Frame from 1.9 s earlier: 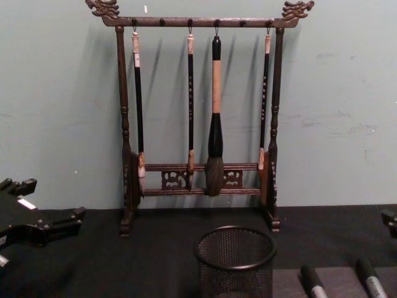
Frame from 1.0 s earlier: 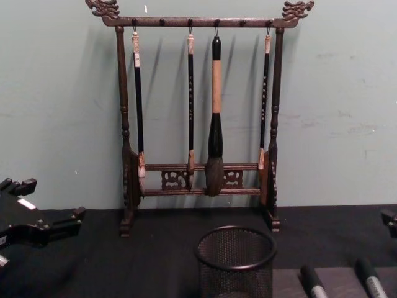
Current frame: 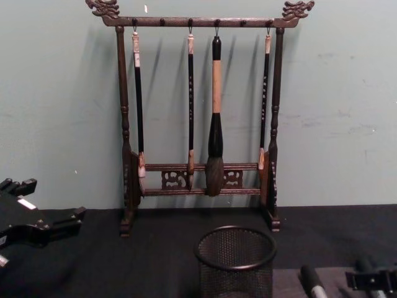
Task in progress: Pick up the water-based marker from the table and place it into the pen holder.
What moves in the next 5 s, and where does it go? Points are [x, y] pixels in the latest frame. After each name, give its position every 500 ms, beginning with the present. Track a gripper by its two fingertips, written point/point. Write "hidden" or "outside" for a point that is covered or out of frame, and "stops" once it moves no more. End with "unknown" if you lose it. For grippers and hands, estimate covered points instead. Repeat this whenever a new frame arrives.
black-capped marker with grey barrel: [377, 292] [377, 292] [377, 292] [377, 292] [372, 247] [367, 201] [345, 162] [258, 147] [233, 166] [223, 194] [221, 221]
robot's right gripper: [352, 279]/outside [348, 285]/[394, 270] [347, 292]/[394, 276] [348, 291]/[394, 276] [366, 285]/[377, 281] [366, 265]/[376, 262] [334, 132]/[344, 130] [235, 122]/[244, 120] [209, 159]/[219, 157] [204, 185]/[213, 182] [203, 197]/[213, 194]

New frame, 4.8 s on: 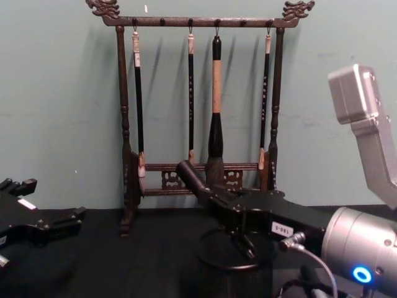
black-capped marker with grey barrel: [218, 210] [226, 236] [232, 257] [229, 258] [225, 259] stops
robot's right gripper: [203, 195]/[213, 192] [203, 197]/[213, 194] [193, 198]/[219, 189] [184, 202]/[228, 187] [193, 186]/[236, 173] [255, 149]/[297, 140] [315, 188]/[357, 177] [320, 251]/[363, 234] [304, 283]/[346, 260] [294, 295]/[335, 270] outside/[336, 278]

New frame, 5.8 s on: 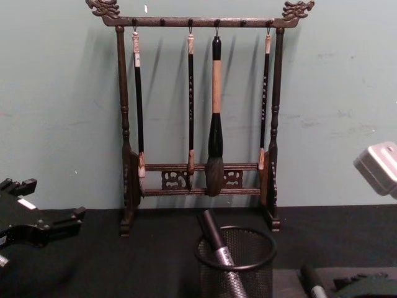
black-capped marker with grey barrel: [321, 297] [321, 297] [321, 297] [310, 242] [298, 187] [286, 132] [231, 160] [221, 186] [221, 194] [221, 202] [232, 258]
robot's right gripper: outside/[338, 285] outside/[336, 286] outside/[325, 292] [313, 279]/[322, 274] [312, 173]/[321, 171] [277, 118]/[285, 118] [221, 144]/[230, 143] [211, 173]/[219, 171] [211, 187]/[220, 186] [210, 189]/[220, 187] [197, 189]/[230, 184]

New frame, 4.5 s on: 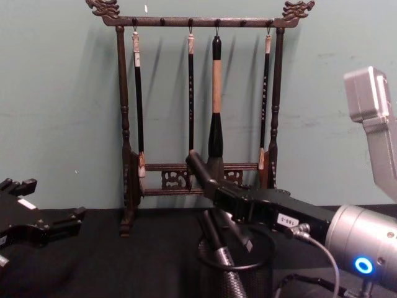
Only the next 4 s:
black-capped marker with grey barrel: [221, 202] [232, 258] stops
robot's right gripper: [210, 189]/[220, 187] [197, 189]/[230, 184] [193, 189]/[235, 183] [231, 148]/[272, 146] [299, 154]/[341, 150] [320, 205]/[363, 196] [319, 244]/[363, 234] stops

